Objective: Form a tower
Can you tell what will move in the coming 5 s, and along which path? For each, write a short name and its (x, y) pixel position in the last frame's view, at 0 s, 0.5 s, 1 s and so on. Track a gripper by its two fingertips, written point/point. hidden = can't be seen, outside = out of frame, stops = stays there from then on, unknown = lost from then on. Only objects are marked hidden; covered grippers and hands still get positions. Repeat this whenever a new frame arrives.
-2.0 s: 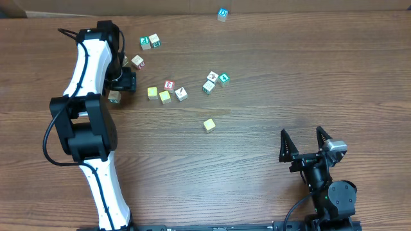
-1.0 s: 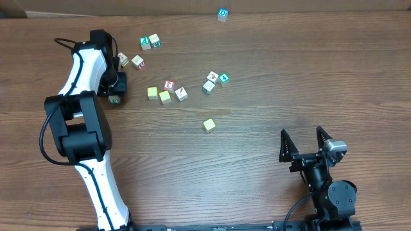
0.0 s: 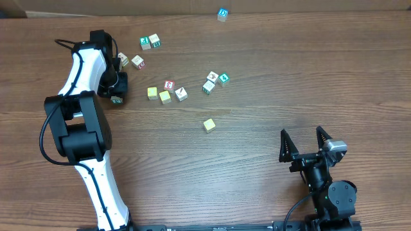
wooden block with green letter: (116, 98) (128, 95) (144, 89) (161, 85) (184, 90) (205, 95) (212, 99) (210, 104) (210, 113) (209, 120) (209, 123)
robot's left gripper: (115, 97)/(121, 96) (119, 90)/(124, 90) (127, 78)/(133, 77) (166, 85)/(172, 84) (201, 87)/(207, 86) (203, 93)/(209, 92) (207, 97)/(213, 95) (207, 101)/(212, 100) (206, 107)/(212, 106) (204, 123)/(209, 121) (204, 122)/(211, 120)

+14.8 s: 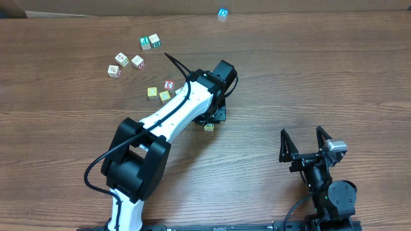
robot's left gripper: (204, 119)/(211, 119) (204, 120)/(212, 120) (204, 120)/(213, 120) (198, 119)/(219, 120) (198, 118)/(221, 120) (194, 116)/(223, 117) (172, 77)/(198, 73) (112, 81)/(143, 70) (72, 97)/(101, 79) stops
robot's right gripper: (285, 131)/(316, 127) (285, 131)/(316, 127) (285, 131)/(316, 127) (285, 131)/(316, 127) (285, 131)/(316, 127) (285, 131)/(316, 127) (285, 131)/(316, 127) (285, 131)/(316, 127) (285, 130)/(316, 124) (287, 126)/(317, 118) (278, 55)/(311, 60)

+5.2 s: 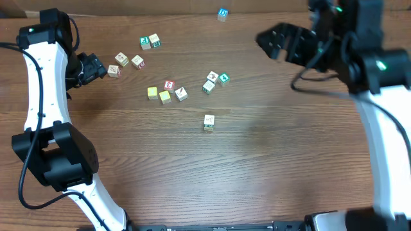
robot's right gripper: (258, 40)/(286, 47) (215, 80)/(237, 84) (198, 106)/(223, 107) (201, 113)/(224, 114) (201, 118)/(220, 119) (205, 122)/(218, 123) (208, 122)/(216, 123) (206, 122)/(217, 122) (202, 121)/(221, 120) (202, 116)/(219, 115) (205, 118)/(219, 117)

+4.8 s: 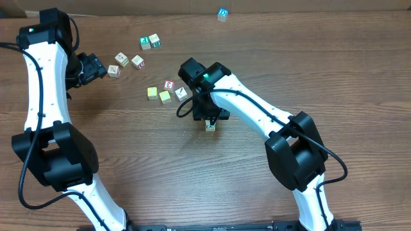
white block with teal side: hidden hidden hidden hidden hidden hidden hidden (209, 87) (209, 87) (201, 87) (196, 88)
robot's right gripper: (203, 117)/(219, 116) (207, 119)/(218, 119) (207, 119)/(217, 119) (208, 120)/(217, 119) (207, 119)/(216, 119) (208, 119)/(216, 119) (204, 118)/(218, 118) (213, 56)/(227, 57) (222, 73)/(231, 73) (208, 83)/(215, 83) (197, 82)/(205, 82)

